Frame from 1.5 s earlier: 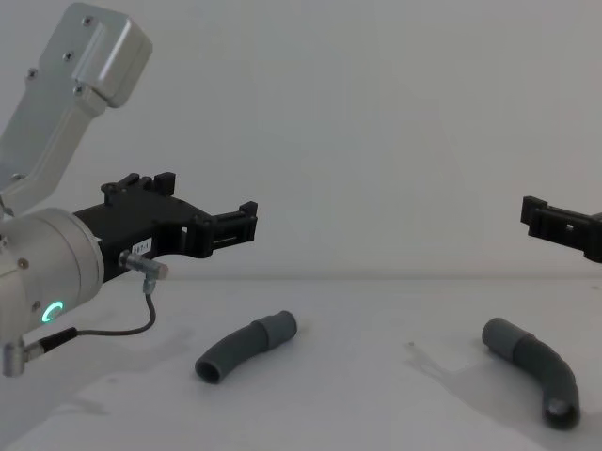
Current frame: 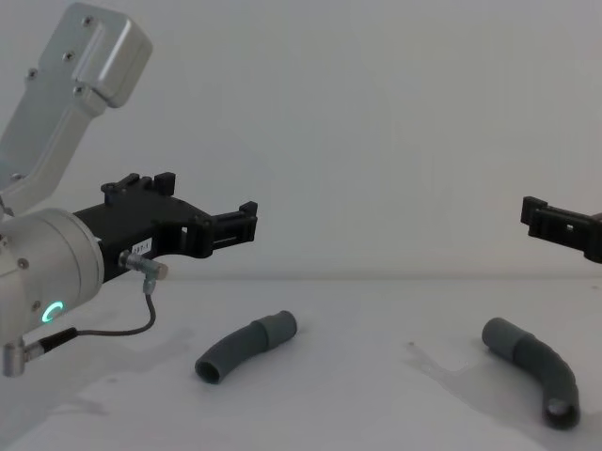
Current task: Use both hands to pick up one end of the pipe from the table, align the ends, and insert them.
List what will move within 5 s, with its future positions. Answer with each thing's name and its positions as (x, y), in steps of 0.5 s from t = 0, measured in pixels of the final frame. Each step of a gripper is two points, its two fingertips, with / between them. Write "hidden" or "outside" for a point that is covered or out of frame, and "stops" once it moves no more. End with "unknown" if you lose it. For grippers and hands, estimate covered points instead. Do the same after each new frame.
left gripper: (252, 220)/(167, 183) (267, 250)/(190, 214) (282, 281)/(214, 244) (293, 309)/(233, 273) (292, 329)/(234, 296) (290, 342)/(235, 311) (287, 346)/(233, 317) (283, 351)/(232, 323) (278, 353)/(237, 330) (272, 351)/(248, 337) (270, 350)/(250, 337)
right gripper: (528, 211)/(600, 203) (528, 211)/(600, 203) (528, 211)/(600, 203) (528, 211)/(600, 203) (528, 211)/(600, 203) (528, 211)/(600, 203) (528, 211)/(600, 203) (528, 211)/(600, 203) (526, 211)/(600, 202) (514, 216)/(595, 204) (488, 244)/(567, 226)

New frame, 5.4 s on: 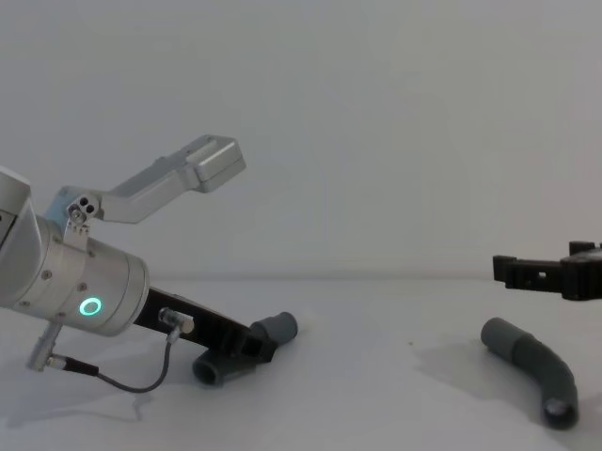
gray corrugated hose with wide socket: (540, 365) (540, 365) (540, 365) (540, 365) (540, 365) (540, 365) (540, 365) (538, 366) (532, 369) (527, 372) (526, 369)
right gripper: (499, 270)/(576, 254) (508, 296)/(584, 282) (510, 320)/(583, 306) (505, 335)/(578, 322) (496, 344)/(564, 334) (491, 353)/(555, 345) (489, 363)/(553, 354) (493, 368)/(552, 358) (504, 368)/(545, 359) (515, 369)/(538, 361) (513, 366)/(537, 358)

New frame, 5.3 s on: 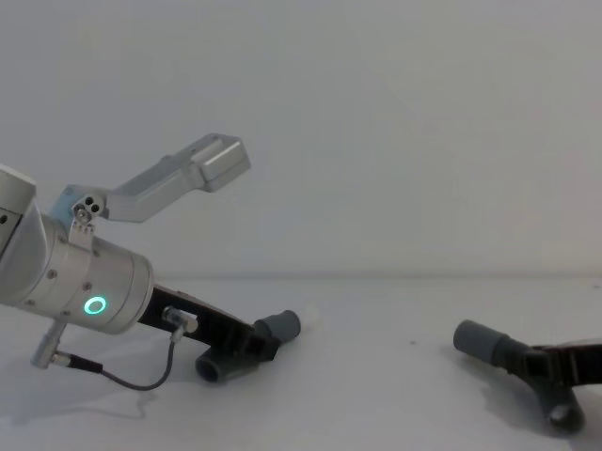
gray corrugated hose with white connector: (254, 342) (272, 290) (278, 233) (277, 206) (282, 197) (293, 189) (300, 190) (306, 196) (309, 200) (311, 202) (313, 204)
gray corrugated hose with wide socket: (525, 367) (515, 300) (516, 238) (520, 221) (521, 226) (523, 236) (517, 247) (512, 244) (510, 237) (510, 231) (510, 226)
left gripper: (274, 349)/(254, 335) (291, 300)/(270, 284) (296, 245)/(275, 225) (292, 221)/(275, 197) (293, 214)/(279, 186) (297, 209)/(286, 176) (303, 212)/(294, 177) (307, 219)/(300, 181) (310, 223)/(303, 185) (312, 226)/(306, 187) (313, 229)/(309, 189)
right gripper: (513, 365)/(536, 356) (502, 298)/(527, 288) (502, 236)/(524, 224) (507, 219)/(526, 204) (509, 225)/(526, 207) (510, 236)/(525, 216) (503, 248)/(518, 226) (498, 244)/(512, 224) (497, 237)/(511, 217) (497, 230)/(511, 211) (497, 224)/(511, 206)

